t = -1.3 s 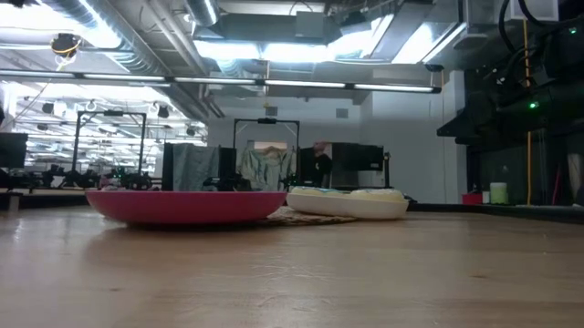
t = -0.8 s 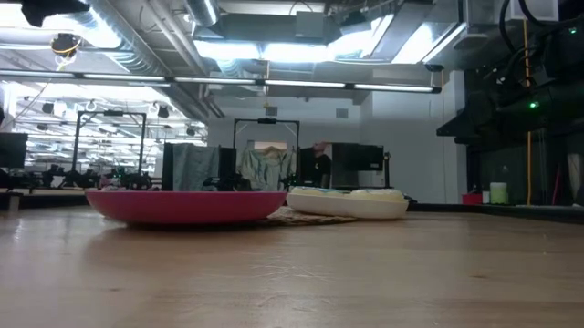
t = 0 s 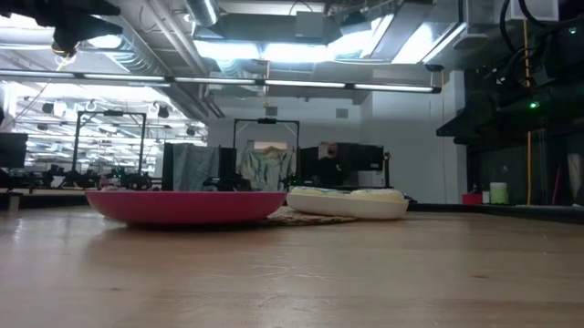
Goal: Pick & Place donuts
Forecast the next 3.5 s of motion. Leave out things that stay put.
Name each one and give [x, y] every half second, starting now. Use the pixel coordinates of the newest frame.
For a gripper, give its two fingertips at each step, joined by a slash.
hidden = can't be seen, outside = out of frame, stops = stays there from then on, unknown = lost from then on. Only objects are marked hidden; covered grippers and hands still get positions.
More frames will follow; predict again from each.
robot's left gripper: [124, 31]/[121, 14] [140, 42]/[131, 22] [143, 55]/[129, 33] [146, 72]/[130, 51] stops

